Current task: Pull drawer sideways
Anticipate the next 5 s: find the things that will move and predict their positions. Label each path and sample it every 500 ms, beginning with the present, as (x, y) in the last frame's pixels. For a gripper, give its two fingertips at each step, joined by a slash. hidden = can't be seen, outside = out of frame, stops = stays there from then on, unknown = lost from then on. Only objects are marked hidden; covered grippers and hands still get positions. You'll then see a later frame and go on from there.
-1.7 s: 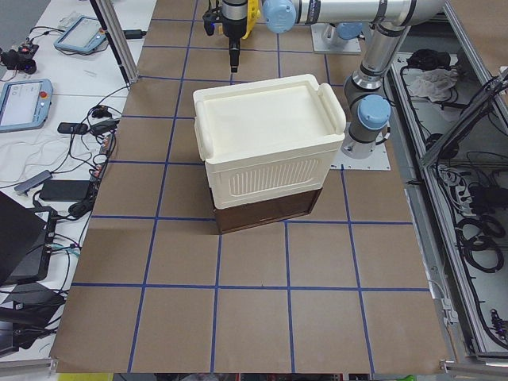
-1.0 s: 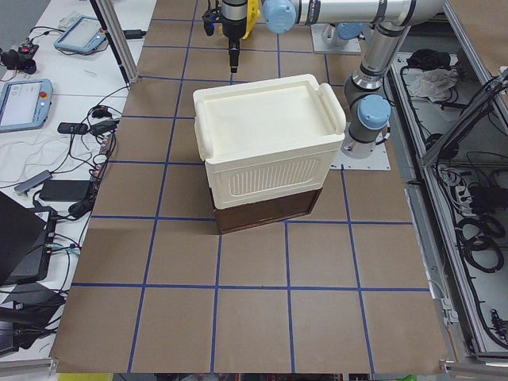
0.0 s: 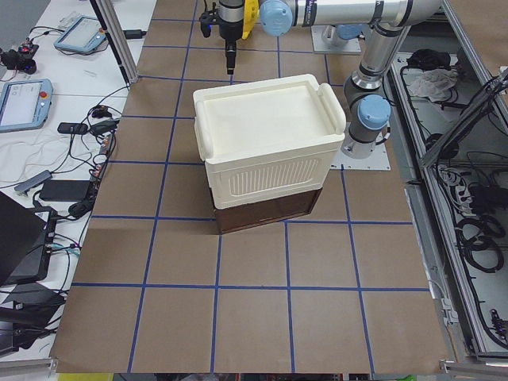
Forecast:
black robot gripper: (230, 75)/(230, 69) (232, 77)/(232, 71) (234, 79)/(234, 74) (236, 83)/(235, 78) (234, 93)/(234, 87) (233, 103)/(233, 96) (233, 111)/(233, 104) (234, 117)/(234, 109) (234, 122)/(234, 115) (235, 127)/(235, 119) (235, 127)/(235, 119)

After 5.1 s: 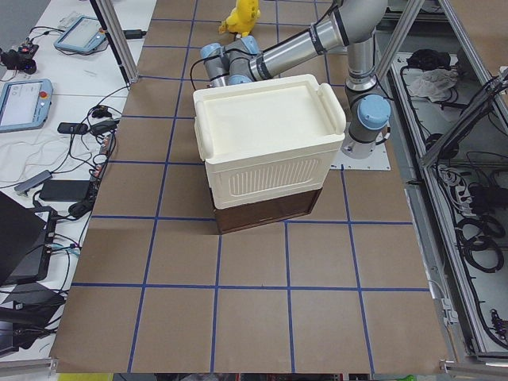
black robot gripper: (235, 127)/(235, 119) (236, 127)/(236, 119) (237, 126)/(237, 119) (237, 126)/(237, 120) (237, 127)/(237, 121) (237, 127)/(237, 121) (237, 126)/(237, 121) (236, 125)/(236, 120) (236, 124)/(236, 119) (235, 120)/(235, 116) (234, 117)/(234, 112)

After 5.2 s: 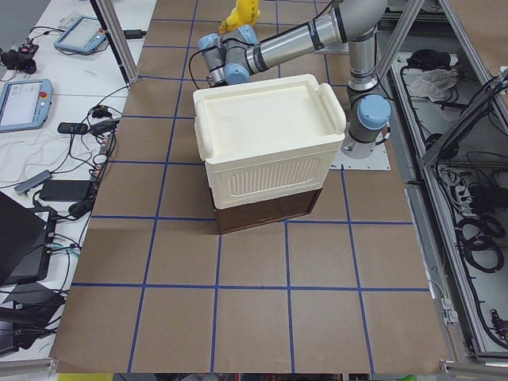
black robot gripper: (233, 115)/(233, 110) (233, 113)/(233, 108) (232, 111)/(232, 107) (232, 111)/(232, 106) (232, 109)/(232, 104) (231, 106)/(231, 101) (231, 103)/(231, 98) (230, 100)/(230, 95) (229, 96)/(229, 91) (228, 94)/(228, 88) (227, 91)/(227, 86)

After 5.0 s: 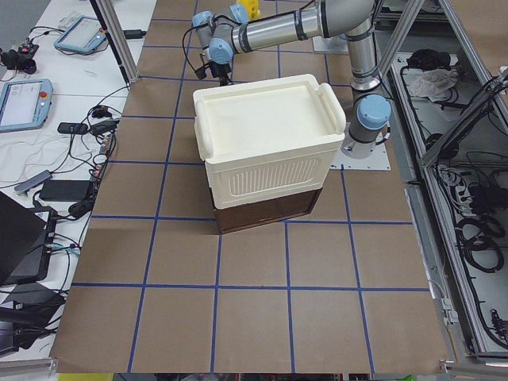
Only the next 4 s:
black robot gripper: (227, 91)/(227, 86) (227, 90)/(228, 83) (227, 89)/(228, 81) (228, 84)/(228, 76) (227, 72)/(228, 64) (226, 59)/(227, 52) (226, 51)/(227, 44) (230, 58)/(230, 51) (234, 66)/(234, 59)

